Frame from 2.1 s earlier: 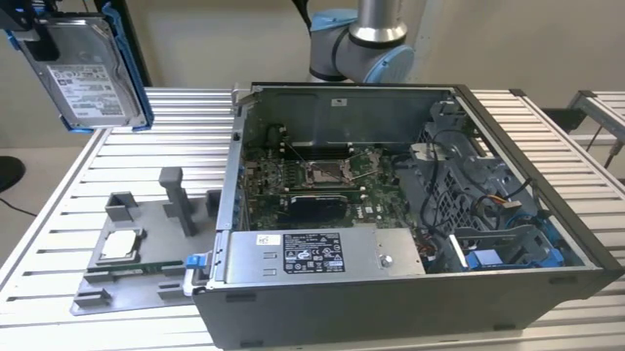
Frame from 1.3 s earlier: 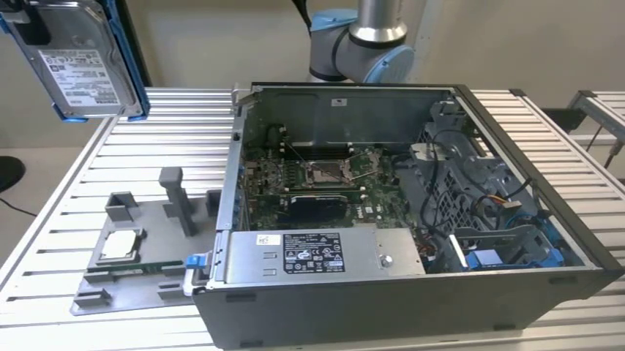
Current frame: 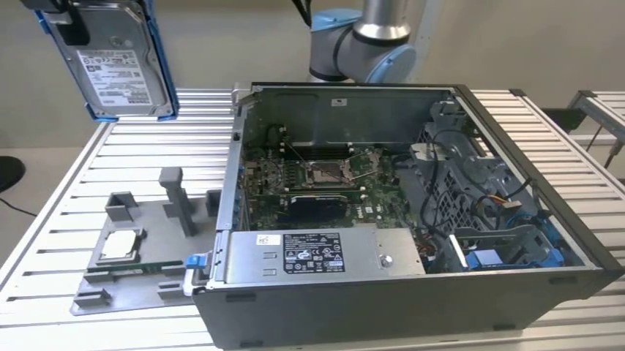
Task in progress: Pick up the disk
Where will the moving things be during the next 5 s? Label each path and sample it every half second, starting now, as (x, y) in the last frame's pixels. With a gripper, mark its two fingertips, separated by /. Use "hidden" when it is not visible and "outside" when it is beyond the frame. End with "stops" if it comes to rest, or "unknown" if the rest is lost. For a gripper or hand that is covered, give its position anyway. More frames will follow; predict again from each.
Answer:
hard disk in blue caddy: (111, 59) (130, 59) (149, 59) (168, 59) (188, 59) (208, 59) (227, 59) (246, 59) (266, 60) (286, 61) (305, 62)
black two-finger gripper: (77, 44)/(84, 39) (96, 44)/(102, 40) (116, 45)/(122, 40) (139, 45)/(144, 40) (161, 46)/(165, 41) (183, 46)/(187, 41) (204, 46)/(208, 41) (225, 46)/(228, 41) (245, 47)/(247, 42) (265, 47)/(267, 42) (285, 48)/(286, 43)

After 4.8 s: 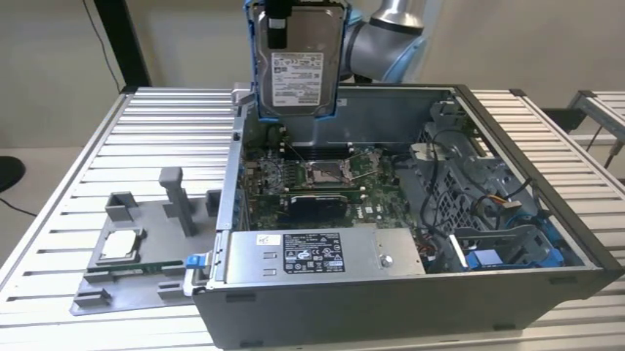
hard disk in blue caddy: (298, 61) (317, 62) (334, 63) (350, 65) (364, 68) (377, 70) (390, 73) (401, 76) (412, 79) (425, 83) (437, 89)
black two-finger gripper: (277, 48)/(278, 43) (297, 49)/(298, 44) (316, 51)/(316, 46) (332, 53)/(331, 48) (347, 56)/(345, 51) (361, 59)/(359, 54) (374, 61)/(372, 57) (385, 65)/(383, 59) (397, 68)/(394, 62) (410, 71)/(407, 66) (422, 77)/(419, 71)

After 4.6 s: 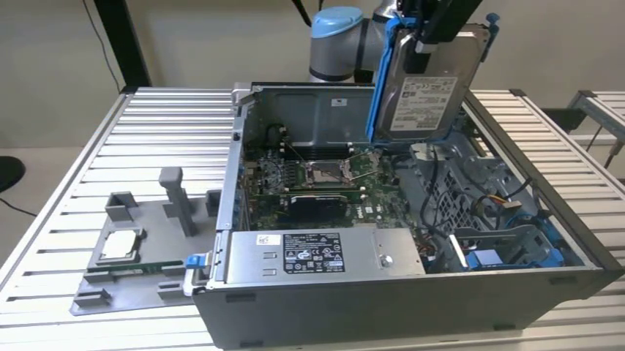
hard disk in blue caddy: (428, 84) (439, 90) (451, 96) (463, 102) (474, 109) (486, 116) (497, 123) (506, 128) (513, 131) (519, 134) (530, 137)
black two-finger gripper: (413, 72)/(410, 66) (425, 79)/(421, 72) (436, 85)/(433, 78) (448, 91)/(444, 85) (461, 99)/(456, 92) (474, 106)/(469, 99) (487, 114)/(481, 106) (497, 119)/(491, 111) (505, 122)/(499, 115) (512, 126)/(506, 118) (524, 128)/(518, 121)

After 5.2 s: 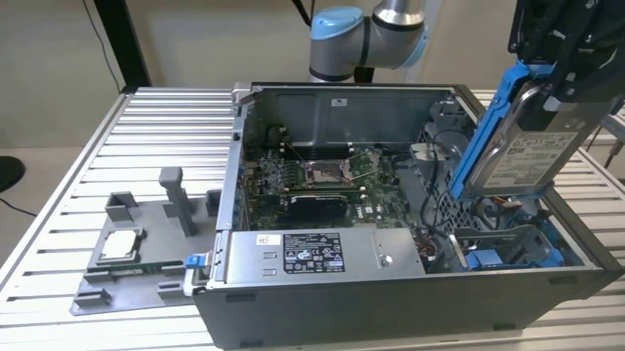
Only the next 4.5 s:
hard disk in blue caddy: (536, 138) (549, 141) (559, 147) (568, 155) (564, 151) (563, 150) (564, 154) (564, 161) (563, 166) (561, 170)
black two-finger gripper: (530, 130)/(523, 122) (545, 132)/(538, 124) (558, 138)/(551, 130) (570, 148)/(562, 139) (565, 144)/(558, 135) (565, 144)/(557, 135) (566, 148)/(558, 139) (566, 156)/(558, 147) (566, 160)/(558, 152) (564, 165)/(557, 156)

